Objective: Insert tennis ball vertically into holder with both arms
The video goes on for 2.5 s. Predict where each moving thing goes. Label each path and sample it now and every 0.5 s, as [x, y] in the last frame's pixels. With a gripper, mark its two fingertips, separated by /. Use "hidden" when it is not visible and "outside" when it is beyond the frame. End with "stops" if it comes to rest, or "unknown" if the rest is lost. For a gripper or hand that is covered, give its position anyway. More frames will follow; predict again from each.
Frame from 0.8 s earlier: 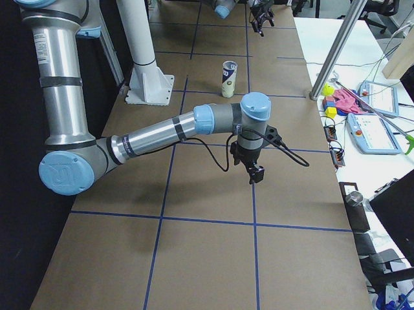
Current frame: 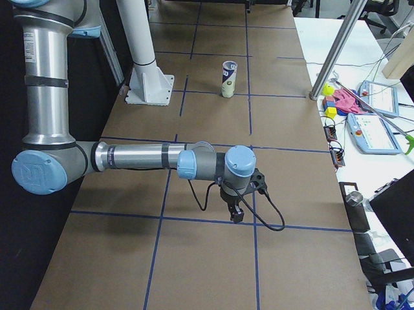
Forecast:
robot's left gripper: [253, 6]/[248, 14] [233, 2]/[232, 8] outside/[227, 2] outside stops

